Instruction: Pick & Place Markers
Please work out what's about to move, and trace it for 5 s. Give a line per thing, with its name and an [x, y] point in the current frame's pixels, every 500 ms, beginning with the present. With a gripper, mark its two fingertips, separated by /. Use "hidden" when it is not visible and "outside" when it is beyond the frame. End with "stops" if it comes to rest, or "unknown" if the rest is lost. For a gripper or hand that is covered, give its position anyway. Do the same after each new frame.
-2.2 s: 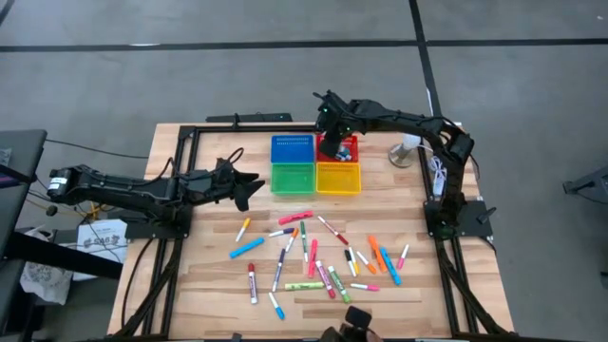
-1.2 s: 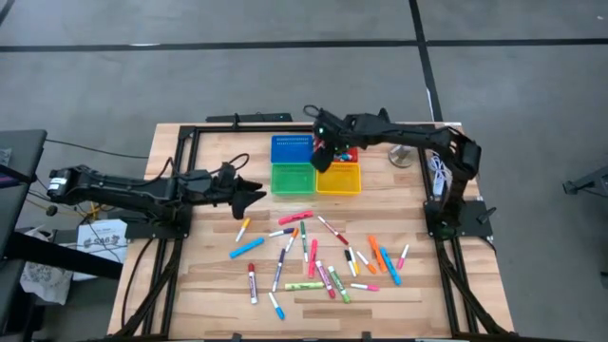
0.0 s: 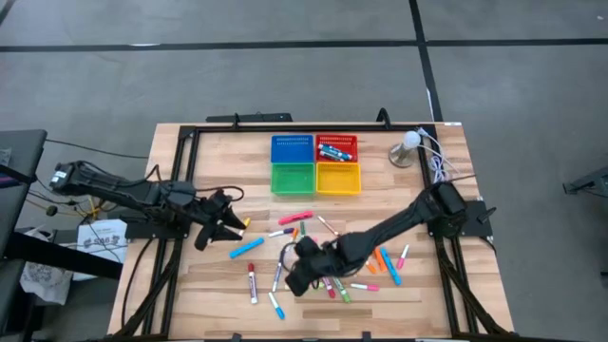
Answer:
magenta dry-erase marker: [325, 279] [325, 279] [325, 279] [325, 279] [325, 279] [325, 279] [326, 279] [331, 276] [332, 256] hidden [333, 141]
green dry-erase marker: [339, 284] [339, 284] [339, 284] [339, 284] [339, 284] [339, 284] [341, 283] [348, 278] [352, 274] stops
robot's left gripper: [246, 230]/[242, 239] [246, 231]/[242, 240] [246, 230]/[242, 239] [247, 229]/[242, 239] [247, 229]/[242, 239] [247, 229]/[242, 239] [247, 229]/[242, 239] [247, 230]/[243, 239] [247, 229]/[244, 238] [251, 217]/[249, 226] [251, 194]/[253, 201]
robot's right gripper: [295, 276]/[302, 269] [306, 285]/[312, 280] [315, 278]/[320, 274] [316, 273]/[322, 268] [318, 274]/[326, 267] [318, 272]/[325, 266] [317, 273]/[323, 266] [321, 269]/[324, 266] [322, 255]/[325, 252] [322, 201]/[325, 198] [328, 138]/[330, 135]

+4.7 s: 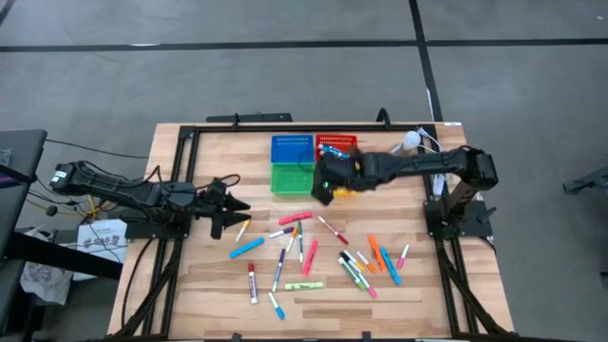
robot's left gripper: [252, 208]/[251, 216] [250, 186]/[253, 192] [249, 178]/[254, 183] [251, 178]/[256, 184] [253, 180]/[257, 186] [250, 196]/[250, 203] [244, 216]/[242, 224] [243, 226]/[239, 235] [244, 231]/[241, 240] stops
robot's right gripper: [326, 171]/[329, 168] [325, 130]/[327, 127] [331, 137]/[333, 134] [327, 141]/[330, 135] [329, 148]/[333, 137] [325, 160]/[333, 151] [331, 220]/[338, 211] [338, 272]/[344, 262] [349, 292]/[352, 284] [349, 291]/[352, 283] [342, 285]/[346, 277]

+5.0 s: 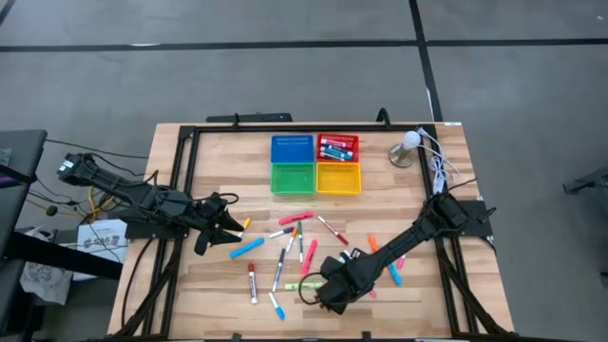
green dry-erase marker: [352, 274] [352, 274] [352, 274] [352, 274] [352, 274] [352, 274] [352, 274] [351, 275] [348, 277] [335, 263] [316, 228]
robot's right gripper: [342, 285]/[346, 277] [338, 278]/[342, 271] [340, 283]/[344, 276] [343, 284]/[349, 278] [346, 279]/[351, 272] [346, 273]/[351, 267] [343, 272]/[348, 265] [343, 274]/[348, 268] [342, 274]/[344, 272] [329, 264]/[332, 261] [307, 226]/[309, 223]

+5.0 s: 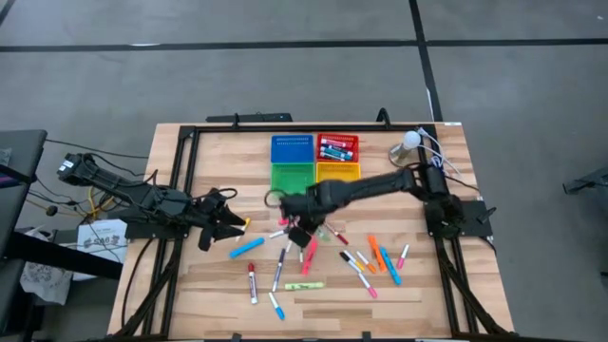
green dry-erase marker: [316, 228] [315, 181] [333, 144] [337, 141] [338, 145] [337, 152] stops
robot's left gripper: [247, 224]/[244, 233] [248, 205]/[249, 212] [246, 181]/[250, 188] [250, 172]/[255, 181] [256, 172]/[261, 181] [257, 172]/[262, 180] [258, 176]/[262, 185] [260, 189]/[262, 198] [253, 220]/[251, 229] [250, 249]/[250, 256] [267, 260]/[271, 266]
robot's right gripper: [307, 226]/[309, 223] [309, 182]/[310, 179] [324, 146]/[325, 143] [333, 133]/[334, 130] [332, 143]/[333, 139] [333, 146]/[335, 139] [336, 148]/[339, 141] [330, 143]/[334, 137] [317, 168]/[322, 160] [322, 208]/[326, 199] [336, 231]/[333, 221]

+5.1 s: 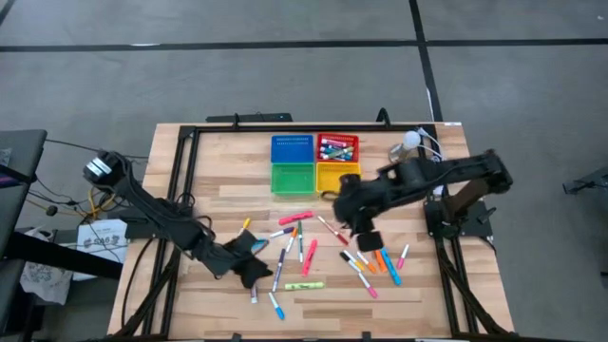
red dry-erase marker: [253, 283] [253, 283] [253, 283] [253, 283] [253, 283] [255, 283] [257, 283] [256, 283] [256, 280] [261, 268] [269, 250]
robot's left gripper: [268, 269]/[272, 275] [247, 283]/[256, 286] [245, 279]/[254, 281] [246, 278]/[256, 280] [248, 276]/[258, 277] [247, 277]/[257, 278] [249, 281]/[259, 281] [249, 280]/[257, 281] [251, 278]/[255, 278] [258, 268]/[261, 268] [270, 248]/[273, 248]
robot's right gripper: [343, 229]/[341, 219] [358, 230]/[357, 221] [356, 246]/[355, 237] [353, 248]/[352, 240] [353, 248]/[352, 240] [353, 249]/[352, 240] [353, 248]/[352, 239] [351, 245]/[351, 237] [351, 246]/[351, 237] [349, 246]/[348, 237] [338, 244]/[338, 235]

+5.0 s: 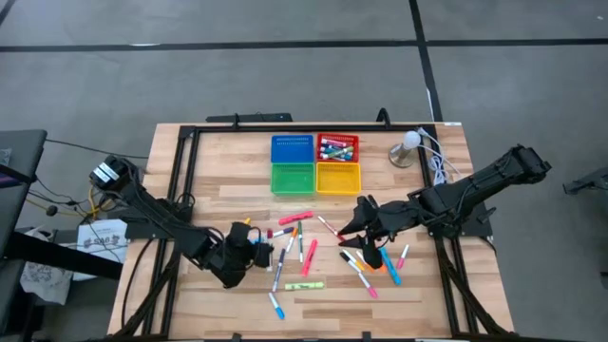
red dry-erase marker: [269, 250] [282, 235] [295, 229] [308, 227] [311, 228] [311, 228] [311, 228] [309, 222] [306, 213] [307, 200] [317, 177]
robot's left gripper: [270, 248]/[273, 248] [286, 227]/[288, 230] [298, 228]/[298, 232] [313, 225]/[313, 229] [314, 227]/[313, 230] [314, 226]/[314, 229] [314, 226]/[314, 230] [314, 230]/[313, 236] [308, 226]/[305, 236] [268, 210]/[265, 222] [248, 202]/[245, 212]
robot's right gripper: [338, 244]/[338, 235] [324, 225]/[323, 217] [324, 223]/[321, 211] [315, 215]/[313, 203] [303, 218]/[301, 208] [303, 215]/[301, 208] [303, 215]/[302, 212] [303, 216]/[302, 213] [302, 210]/[301, 207] [302, 186]/[303, 183] [317, 154]/[320, 152]

